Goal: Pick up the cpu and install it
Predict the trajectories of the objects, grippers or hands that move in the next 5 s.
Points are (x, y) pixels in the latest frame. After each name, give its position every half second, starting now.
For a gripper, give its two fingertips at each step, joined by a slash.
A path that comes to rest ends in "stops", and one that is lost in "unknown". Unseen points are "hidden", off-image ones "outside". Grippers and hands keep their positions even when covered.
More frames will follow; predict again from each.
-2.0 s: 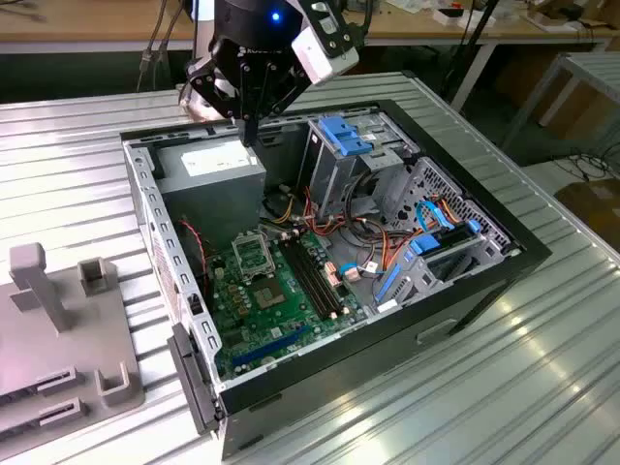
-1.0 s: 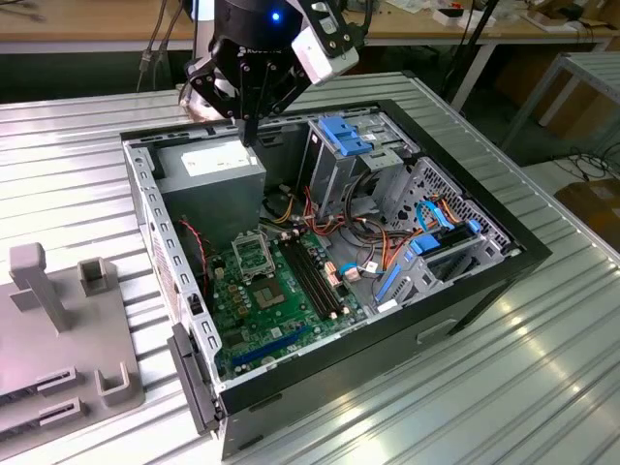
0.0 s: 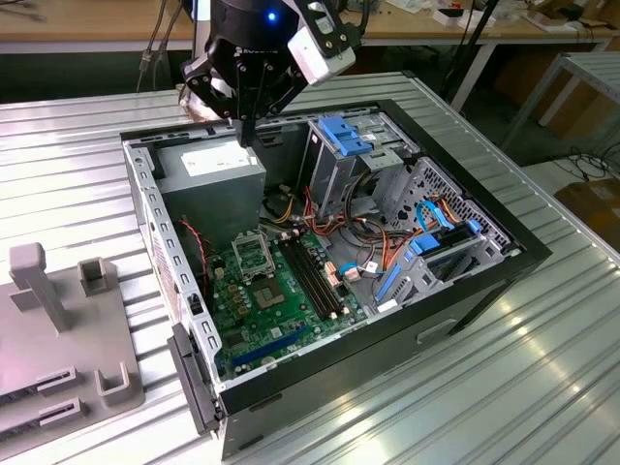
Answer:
gripper: (244, 142)/(244, 142) (243, 142)/(243, 142) (242, 142)/(242, 142) (240, 143)/(239, 143) (239, 143)/(239, 143) (238, 143)/(237, 143) (235, 144)/(234, 144) (233, 144)/(233, 144) (230, 144)/(229, 145) (227, 145)/(227, 145) (225, 146)/(224, 146)

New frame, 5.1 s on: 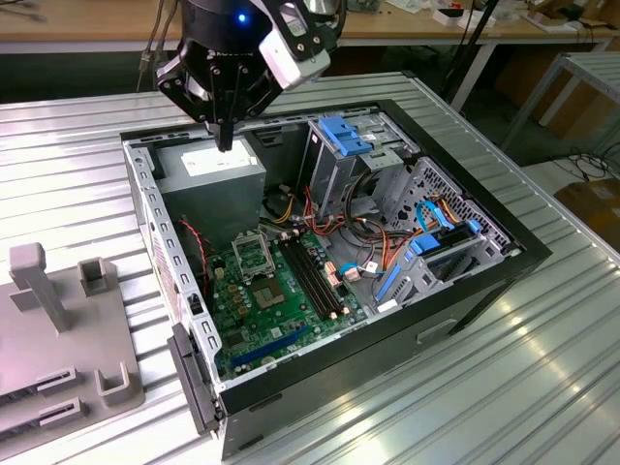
gripper: (224, 146)/(224, 146) (221, 146)/(220, 146) (221, 146)/(220, 146) (219, 146)/(218, 147) (217, 147)/(216, 147) (215, 147)/(214, 147) (214, 147)/(214, 148) (213, 148)/(212, 148) (211, 148)/(210, 148) stops

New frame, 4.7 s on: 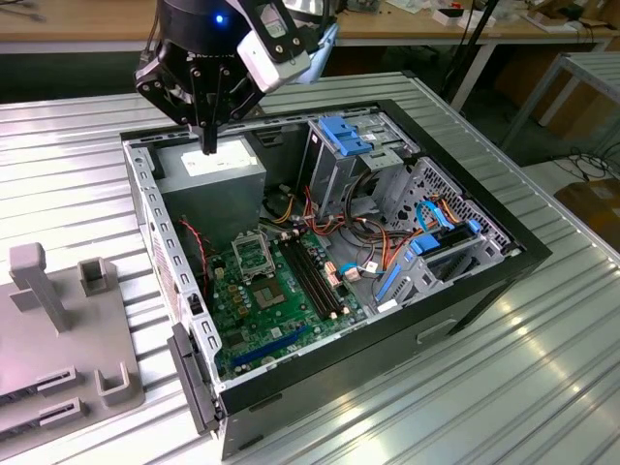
gripper: (208, 149)/(207, 149) (206, 149)/(205, 149) (203, 149)/(203, 149) (201, 150)/(201, 150) (200, 150)/(200, 150) (192, 152)/(192, 152) (186, 153)/(185, 153) (177, 154)/(177, 155) (171, 156)/(170, 156) (165, 156)/(164, 156) (158, 157)/(158, 158)

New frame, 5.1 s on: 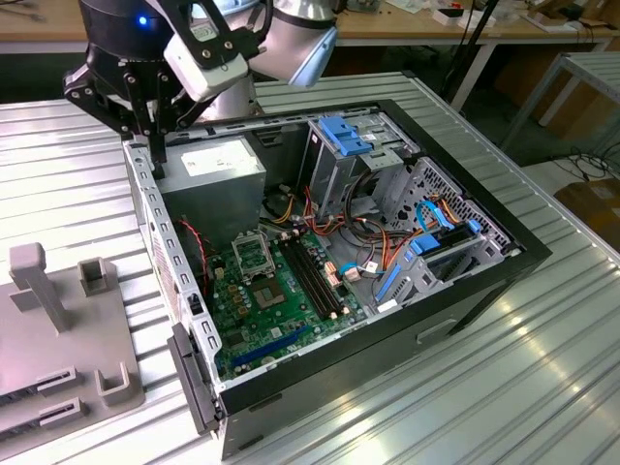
gripper: (157, 158)/(157, 158) (148, 159)/(148, 159) (142, 160)/(142, 160) (136, 161)/(135, 161) (129, 162)/(128, 162) (123, 163)/(122, 163) (117, 164)/(116, 164) (112, 164)/(111, 164) (106, 165)/(106, 165) (102, 166)/(101, 166) (97, 167)/(97, 167)

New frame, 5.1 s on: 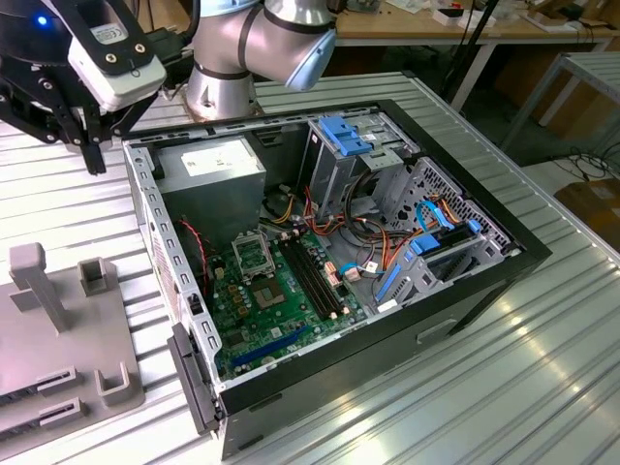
gripper: (96, 167)/(96, 167) (91, 168)/(91, 168) (86, 169)/(85, 169) (81, 169)/(80, 169) (75, 170)/(74, 170) (68, 171)/(68, 171) (62, 172)/(61, 172) (57, 173)/(56, 173) (57, 173)/(56, 173) (57, 174)/(56, 175) (37, 188)/(36, 188)

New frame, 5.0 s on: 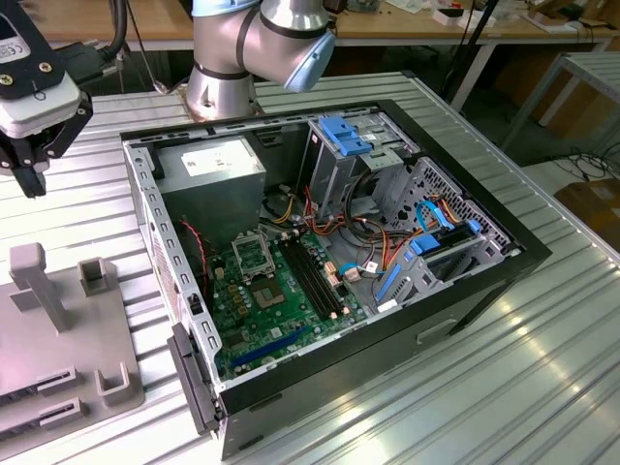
gripper: (37, 188)/(36, 188) (31, 190)/(30, 190) (22, 192)/(21, 192) (15, 194)/(14, 194) (7, 196)/(6, 196) outside outside outside outside outside outside

